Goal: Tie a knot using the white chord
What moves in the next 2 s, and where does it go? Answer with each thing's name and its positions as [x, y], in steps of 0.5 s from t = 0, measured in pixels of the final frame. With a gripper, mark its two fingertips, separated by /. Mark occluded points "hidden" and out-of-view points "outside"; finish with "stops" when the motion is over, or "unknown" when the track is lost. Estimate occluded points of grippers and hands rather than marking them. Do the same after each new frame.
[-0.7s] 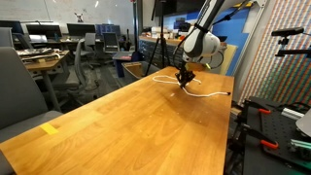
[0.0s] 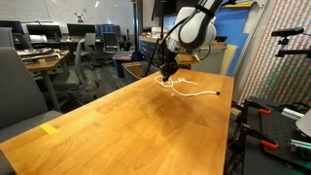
white cord: [180, 87] [160, 85] [138, 87] [140, 106] [145, 117]
gripper: [165, 81]/[164, 81] [143, 64]/[142, 65] [106, 32]/[103, 32] [139, 73]/[137, 73] [169, 79]/[161, 81]

